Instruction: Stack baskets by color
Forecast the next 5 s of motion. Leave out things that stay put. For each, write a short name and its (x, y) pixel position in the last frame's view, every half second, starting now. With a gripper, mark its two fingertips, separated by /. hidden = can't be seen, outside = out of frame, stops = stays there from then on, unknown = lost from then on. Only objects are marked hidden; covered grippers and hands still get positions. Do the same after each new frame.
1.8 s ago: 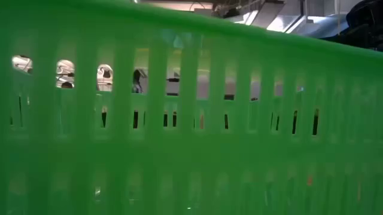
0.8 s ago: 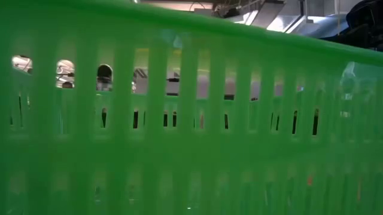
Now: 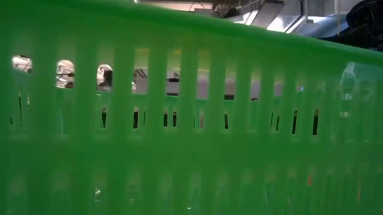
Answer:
left gripper: (116, 103)/(108, 103) (115, 105)/(106, 105) (109, 109)/(102, 109) outside outside outside outside outside outside outside outside

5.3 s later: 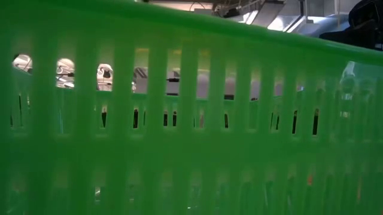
light gray plastic basket: hidden hidden (15, 84) hidden hidden hidden (162, 75) (158, 78) (153, 91) (150, 96) (148, 91)
left gripper: outside outside outside outside outside outside (164, 60)/(155, 60) (163, 63)/(154, 63) (165, 78)/(156, 78) (168, 84)/(159, 84) (166, 81)/(158, 81)

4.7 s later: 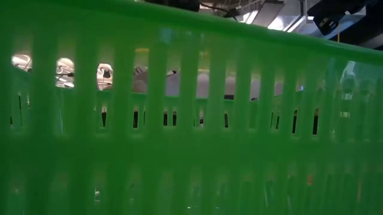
light gray plastic basket: (149, 96) (147, 88) (145, 89) (144, 90) (144, 93) (146, 99) (148, 105) (150, 112) stops

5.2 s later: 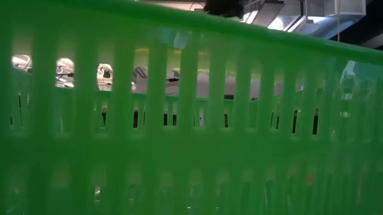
light gray plastic basket: (150, 112) (150, 112) (150, 112) (150, 112) (149, 113) (144, 107) (137, 96) (134, 95) (132, 96) (132, 101) (132, 118)
right gripper: (209, 39)/(227, 39) (187, 55)/(204, 55) (180, 71)/(195, 71) (178, 83)/(191, 83) (178, 94)/(188, 94) (177, 93)/(184, 93) (175, 85)/(182, 85) (177, 87)/(184, 87) (176, 90)/(184, 90) (175, 92)/(187, 92) (171, 91)/(191, 91)

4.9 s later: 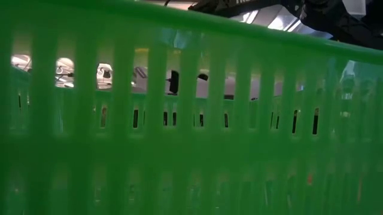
right gripper: (171, 94)/(191, 94) (172, 76)/(191, 76) (183, 51)/(200, 51) outside outside outside outside outside outside outside (317, 42)/(326, 42)

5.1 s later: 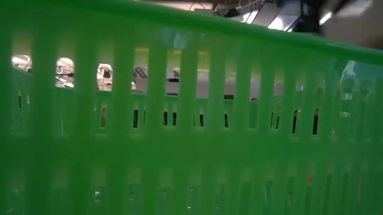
light gray plastic basket: (362, 45) (280, 41) (240, 58) (220, 63) (211, 63) (202, 63) (193, 63) (198, 40) (211, 28) (221, 27) (225, 27)
left gripper: outside outside outside outside outside outside outside outside (120, 74)/(106, 73) (120, 94)/(109, 93) (124, 94)/(117, 94)
right gripper: (317, 42)/(326, 42) (251, 36)/(260, 36) (225, 51)/(233, 51) (211, 56)/(220, 56) (204, 54)/(212, 54) (195, 52)/(203, 52) (186, 51)/(194, 51) (196, 34)/(205, 34) (210, 25)/(219, 25) (218, 25)/(227, 25) (221, 25)/(230, 25)

